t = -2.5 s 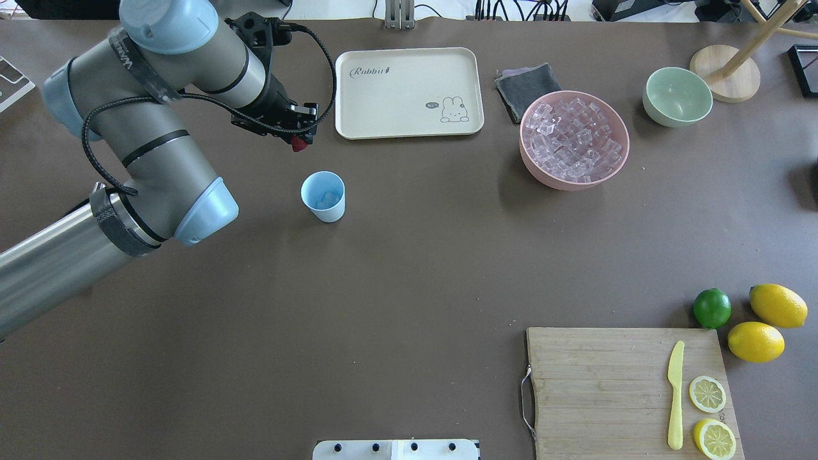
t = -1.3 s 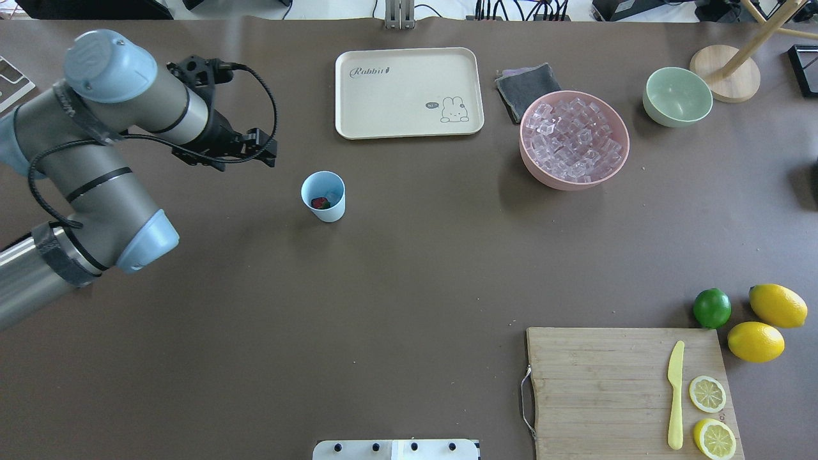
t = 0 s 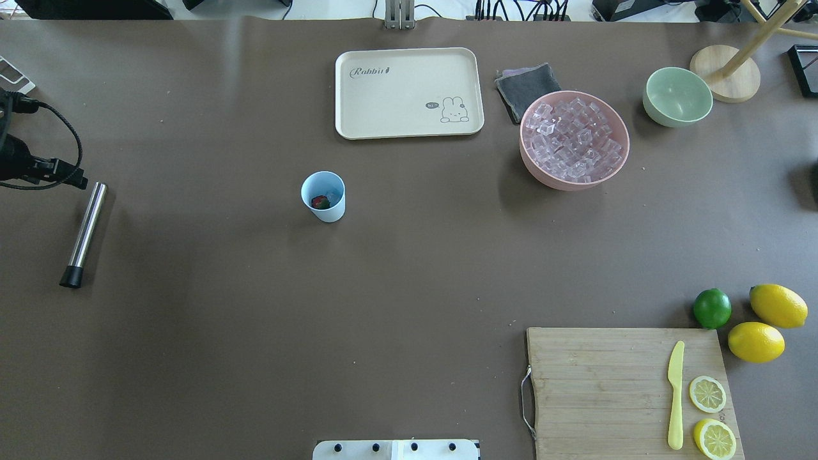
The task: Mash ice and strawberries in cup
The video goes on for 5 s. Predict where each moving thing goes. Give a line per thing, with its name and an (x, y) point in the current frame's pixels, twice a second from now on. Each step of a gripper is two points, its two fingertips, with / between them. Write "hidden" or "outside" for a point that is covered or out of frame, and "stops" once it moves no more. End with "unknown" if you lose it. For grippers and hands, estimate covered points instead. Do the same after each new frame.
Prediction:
steel muddler with black tip: (84, 235) (84, 235) (84, 235) (85, 235) (89, 228) (109, 191) (179, 102) (256, 84) (302, 98) (312, 105) (315, 108)
robot's left gripper: (40, 178)/(84, 184) (62, 184)/(103, 186) (74, 199)/(109, 202) (89, 206)/(110, 208) (96, 206)/(108, 207) (119, 167)/(131, 171) (185, 56)/(199, 62) (267, 56)/(282, 60) (295, 65)/(311, 69) (305, 72)/(321, 75) (308, 75)/(324, 78)

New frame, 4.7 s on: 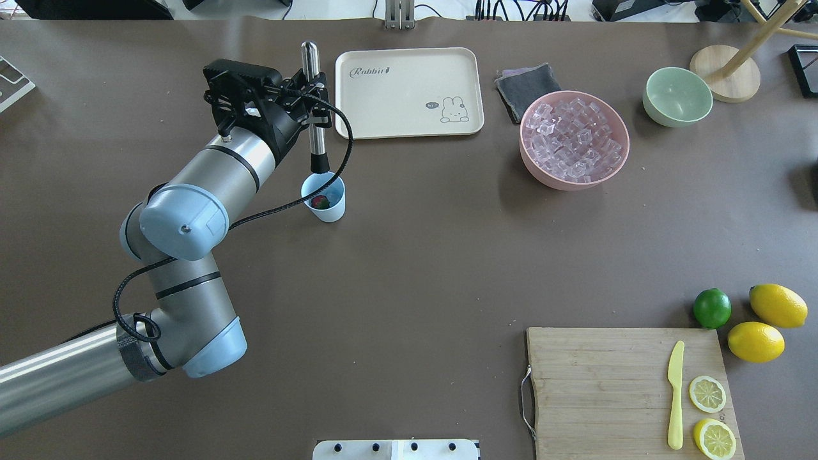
steel muddler with black tip: (314, 107) (316, 108) (316, 117) (318, 126) (320, 132) (320, 120) (316, 118) (317, 127) (245, 67) (106, 95) (29, 194)
robot's left gripper: (307, 74)/(323, 77) (308, 76)/(324, 79) (309, 84)/(324, 87) (312, 96)/(327, 98) (311, 103)/(326, 106) (313, 90)/(328, 93) (310, 88)/(325, 92) (309, 98)/(324, 101) (239, 29)/(253, 30) (103, 64)/(116, 62) (30, 171)/(43, 170)

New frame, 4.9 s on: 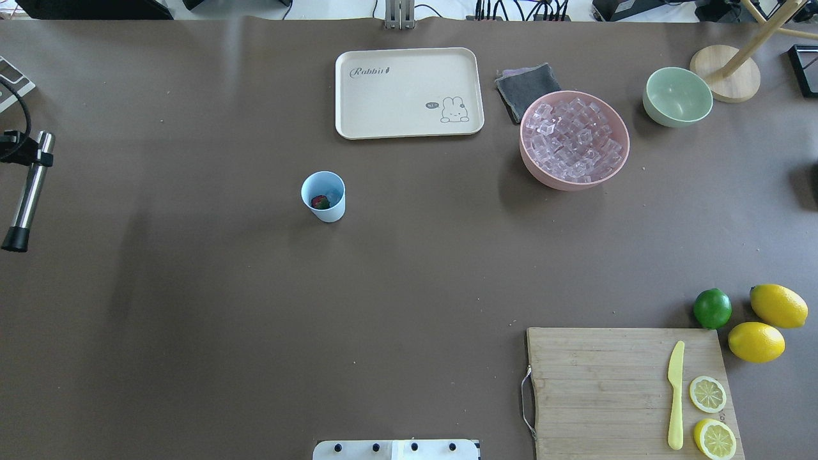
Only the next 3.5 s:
steel muddler with black tip: (29, 192) (29, 211) (28, 230) (28, 245) stops
robot's left gripper: (38, 160)/(51, 159) (4, 203)/(17, 203) outside/(24, 198) outside outside outside outside outside

